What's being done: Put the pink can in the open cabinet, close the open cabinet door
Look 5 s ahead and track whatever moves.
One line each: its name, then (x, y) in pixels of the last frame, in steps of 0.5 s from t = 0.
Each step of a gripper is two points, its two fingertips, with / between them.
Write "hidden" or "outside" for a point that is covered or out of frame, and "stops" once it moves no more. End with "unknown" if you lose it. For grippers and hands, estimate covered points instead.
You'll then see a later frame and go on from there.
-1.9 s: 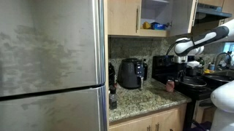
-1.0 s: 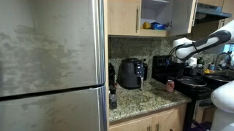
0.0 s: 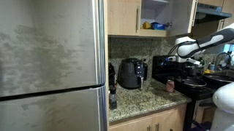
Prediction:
gripper: (177, 78)/(182, 83) (177, 81)/(184, 85) (177, 80)/(189, 83) (178, 64)/(191, 65) (181, 61)/(194, 63) (190, 51)/(204, 56) (203, 40)/(216, 48) (193, 48)/(207, 55) (195, 43)/(208, 50) (187, 25)/(199, 33) (186, 16)/(197, 24)

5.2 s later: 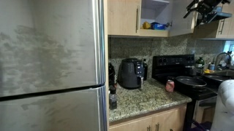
wooden cabinet door with white inside: (183, 15) (182, 15) (186, 16) (190, 16) (194, 16) (196, 17) stops
gripper: (184, 18)/(195, 27) (174, 15)/(180, 24) (181, 14)/(186, 23) (202, 19)/(208, 27) (233, 25)/outside (229, 41)/(232, 48) (194, 59)/(196, 64) (189, 61)/(191, 65) (177, 65)/(178, 67) (178, 66)/(179, 68) (179, 73)/(179, 74)

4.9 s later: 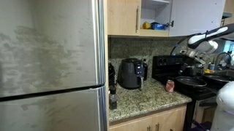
gripper: (179, 73)/(180, 74) (181, 73)/(180, 74) (181, 70)/(179, 72) (177, 71)/(175, 72) (177, 71)/(175, 72) (177, 71)/(175, 72) (174, 78)/(170, 80) (173, 79)/(169, 82) (172, 81)/(168, 83) stops

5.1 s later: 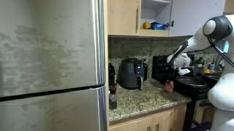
gripper: (172, 82)/(169, 83) (171, 82)/(169, 83) (173, 81)/(169, 83) (171, 81)/(166, 82) (170, 81)/(165, 82) (170, 79)/(164, 80) (171, 79)/(165, 80) (171, 79)/(165, 80) (170, 84)/(163, 85) (168, 83)/(163, 83) (170, 83)/(165, 84)

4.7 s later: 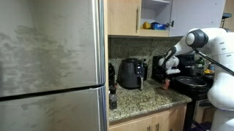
pink can: (166, 84) (166, 84) (169, 81) (177, 78) (181, 78) (181, 68) (178, 54) (173, 42) (169, 29) (162, 19) (157, 15)
gripper: (169, 83)/(164, 83) (169, 84)/(165, 84) (170, 80)/(167, 81) (177, 73)/(174, 76) (186, 77)/(183, 80) (180, 64)/(178, 66) (183, 56)/(180, 59) (176, 37)/(172, 39) (175, 30)/(171, 32) (165, 18)/(160, 17) (162, 15)/(157, 14)

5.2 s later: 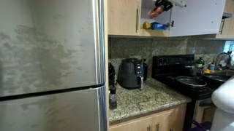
pink can: (155, 12) (154, 12) (155, 14) (155, 16) (155, 16) (150, 21) (148, 23) (147, 24) (147, 24) stops
gripper: (160, 13)/(155, 10) (159, 13)/(154, 10) (154, 19)/(149, 16) (159, 17)/(153, 16) (160, 17)/(154, 15) (154, 22)/(148, 20) (151, 25)/(146, 22) (150, 26)/(145, 23) (148, 29)/(143, 26) (147, 29)/(141, 25) (150, 29)/(143, 25)

